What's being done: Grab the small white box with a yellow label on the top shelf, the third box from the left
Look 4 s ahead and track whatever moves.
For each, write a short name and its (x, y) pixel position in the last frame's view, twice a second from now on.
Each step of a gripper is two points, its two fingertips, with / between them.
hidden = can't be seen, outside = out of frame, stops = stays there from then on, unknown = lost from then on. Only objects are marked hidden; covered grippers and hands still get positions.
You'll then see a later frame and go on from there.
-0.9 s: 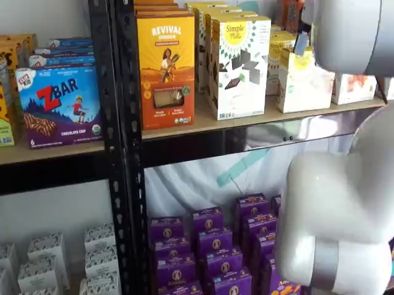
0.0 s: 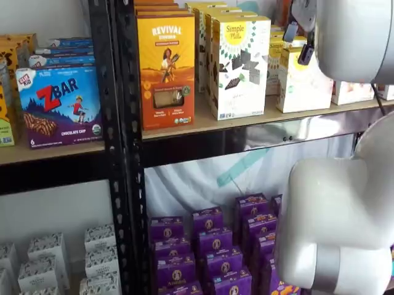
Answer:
small white box with yellow label: (305, 80) (305, 80) (305, 80) (305, 80) (305, 80) (306, 80) (306, 80) (308, 80) (313, 84)
robot gripper: (288, 41)/(303, 64) (293, 49)/(310, 71) (294, 53)/(311, 75) (295, 58)/(309, 77) (297, 63)/(307, 78) (298, 66)/(305, 78) (299, 67)/(305, 78) (299, 67)/(306, 78) (304, 69)/(310, 80)

